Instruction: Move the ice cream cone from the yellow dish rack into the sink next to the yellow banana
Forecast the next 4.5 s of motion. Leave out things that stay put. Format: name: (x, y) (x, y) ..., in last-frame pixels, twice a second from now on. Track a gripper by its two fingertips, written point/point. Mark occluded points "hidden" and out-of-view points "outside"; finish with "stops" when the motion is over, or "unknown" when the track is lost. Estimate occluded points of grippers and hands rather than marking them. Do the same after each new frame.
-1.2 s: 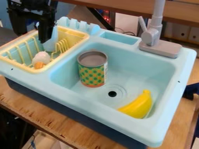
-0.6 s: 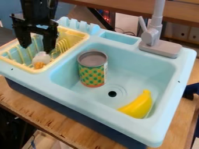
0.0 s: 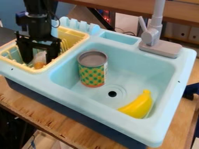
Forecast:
toy ice cream cone: (40, 62) (40, 59) (38, 48) (37, 36) (54, 31) (97, 38) (117, 59) (126, 82) (130, 87) (131, 87)
black robot gripper: (28, 62)/(50, 66) (27, 61)/(49, 65) (26, 48)/(46, 51) (24, 35)/(43, 38) (42, 28)/(60, 32) (85, 33)/(102, 40) (106, 54)/(122, 63) (116, 76)/(129, 86) (119, 74)/(134, 86) (119, 68)/(137, 81)

